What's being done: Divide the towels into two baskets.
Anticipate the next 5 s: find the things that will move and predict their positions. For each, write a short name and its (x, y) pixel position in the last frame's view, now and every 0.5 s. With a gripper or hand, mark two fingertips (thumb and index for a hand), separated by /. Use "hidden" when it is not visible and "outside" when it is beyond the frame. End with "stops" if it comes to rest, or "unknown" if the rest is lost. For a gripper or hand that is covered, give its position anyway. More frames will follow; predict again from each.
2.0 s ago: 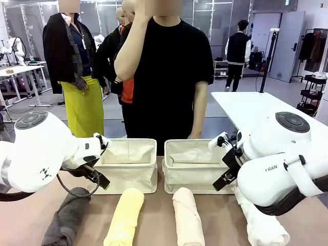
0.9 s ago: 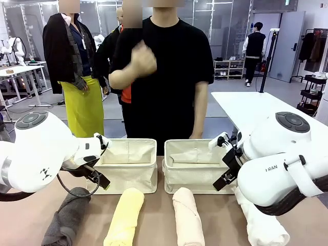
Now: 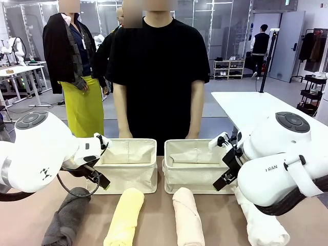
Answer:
hand on the left: (133, 146)/(130, 155) (132, 143)/(129, 154) (132, 142)/(129, 153) (133, 142)/(130, 153) (133, 142)/(130, 153) (133, 143)/(130, 154) (133, 143)/(130, 154) (136, 144)/(132, 154) (140, 143)/(137, 154) (150, 142)/(146, 153) (142, 142)/(139, 153)
hand on the right: (184, 144)/(188, 155) (183, 143)/(187, 154) (183, 143)/(187, 153) (183, 143)/(187, 153) (183, 143)/(187, 153) (183, 143)/(187, 153) (183, 142)/(187, 153) (192, 122)/(192, 130) (197, 131)/(199, 140) (198, 132)/(200, 142) (197, 132)/(200, 143)
robot's left gripper: (106, 188)/(90, 177) (107, 185)/(90, 174) (102, 164)/(86, 158) (46, 133)/(42, 143) outside outside stops
robot's right gripper: (233, 176)/(216, 188) (233, 171)/(217, 183) (238, 158)/(221, 164) (273, 151)/(266, 139) (316, 154)/(312, 134) outside outside stops

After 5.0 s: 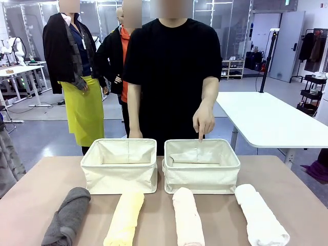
white rolled towel: (261, 216) (261, 216) (261, 216) (261, 216) (261, 216) (261, 216) (261, 216) (261, 216) (262, 214) (263, 212) (273, 188)
hand on the left: (142, 142)/(139, 153) (138, 142)/(134, 152) (134, 142)/(130, 152) (136, 142)/(132, 153) stops
hand on the right: (197, 132)/(200, 143) (194, 131)/(198, 142) (191, 131)/(195, 141) stops
robot's right gripper: outside outside/(318, 124) (291, 154)/(272, 142) (277, 183)/(253, 180) (275, 190)/(249, 190) (272, 196)/(245, 198) (268, 201)/(242, 202) (268, 206)/(242, 207) (263, 212)/(244, 212) (259, 211)/(248, 211) (269, 187)/(258, 187)

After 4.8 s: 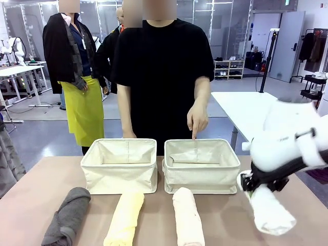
white rolled towel: (266, 203) (284, 166) (242, 141) (229, 138) (217, 134) (204, 130) (201, 139) (198, 147) (197, 150) (194, 162) (193, 165)
hand on the right: (190, 130)/(194, 140) (190, 129)/(194, 139) (190, 129)/(193, 139) (189, 128)/(193, 139) (189, 128)/(193, 139) (189, 128)/(193, 139) (189, 129)/(193, 139) (192, 134)/(196, 143) (200, 142)/(205, 152) (197, 143)/(201, 153) (195, 143)/(199, 154)
robot's right gripper: (262, 201)/(250, 200) (275, 162)/(265, 163) (232, 137)/(227, 141) (225, 138)/(221, 143) (224, 135)/(220, 140) (196, 130)/(196, 136) (193, 138)/(194, 143) (190, 147)/(191, 152) (191, 142)/(193, 153) (191, 141)/(194, 153) (192, 140)/(194, 151)

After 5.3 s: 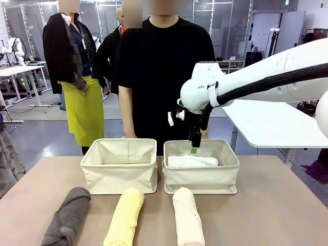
hand on the left: (138, 143)/(134, 154) (134, 143)/(131, 154) (130, 143)/(127, 154) (133, 143)/(130, 154) (137, 144)/(134, 154) (138, 144)/(134, 154) (140, 144)/(136, 154) (142, 143)/(138, 154) (146, 142)/(141, 153) (146, 139)/(141, 150) (148, 139)/(144, 151)
hand on the right: (195, 143)/(199, 154) (193, 143)/(196, 154) (184, 144)/(188, 154) (191, 144)/(195, 154) (188, 143)/(192, 154) (190, 143)/(193, 154) (192, 132)/(196, 142) (194, 119)/(199, 127) (191, 129)/(196, 139) stops
robot's right gripper: (191, 141)/(193, 152) (192, 141)/(193, 152) (198, 136)/(199, 146) (233, 137)/(232, 139) (283, 163)/(278, 155) (321, 162)/(319, 147) outside stops

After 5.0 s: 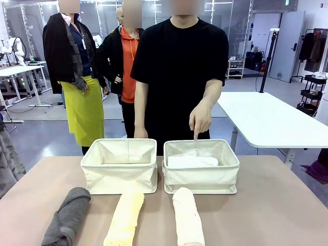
hand on the left: (148, 139)/(144, 151) (140, 140)/(136, 151) (135, 141)/(131, 151) (137, 142)/(133, 153) stops
hand on the right: (192, 130)/(195, 141) (190, 129)/(195, 140) (187, 128)/(192, 139) stops
robot's right gripper: outside (321, 159)/(317, 144) (275, 149)/(263, 136) (223, 159)/(203, 153) (232, 155)/(213, 147) (226, 162)/(205, 158) (211, 191)/(183, 192) (204, 206)/(176, 210) (200, 216)/(173, 219) (195, 224)/(176, 225) (190, 224)/(180, 224)

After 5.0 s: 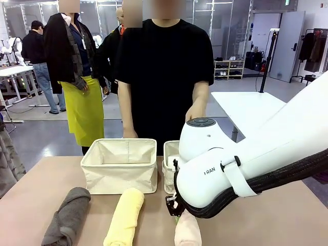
pale pink rolled towel: (187, 218) (192, 190) (196, 162) (199, 152) (194, 140) (193, 138) (197, 149) (200, 157) (200, 159) hidden hidden
hand on the right: (186, 130)/(190, 141) (187, 131)/(191, 141) (189, 131)/(192, 141) (190, 136)/(194, 145) (194, 140)/(198, 150) (195, 142)/(199, 152) (194, 142)/(197, 152) (192, 142)/(196, 153) (192, 142)/(196, 153) stops
robot's right gripper: (190, 224)/(180, 224) (194, 184)/(182, 186) (200, 153)/(193, 160) (200, 150)/(195, 158) (200, 132)/(198, 139) (190, 140)/(192, 147) (199, 148)/(202, 153) (199, 156)/(202, 163) (197, 152)/(202, 162) (198, 149)/(203, 160) (198, 149)/(203, 160)

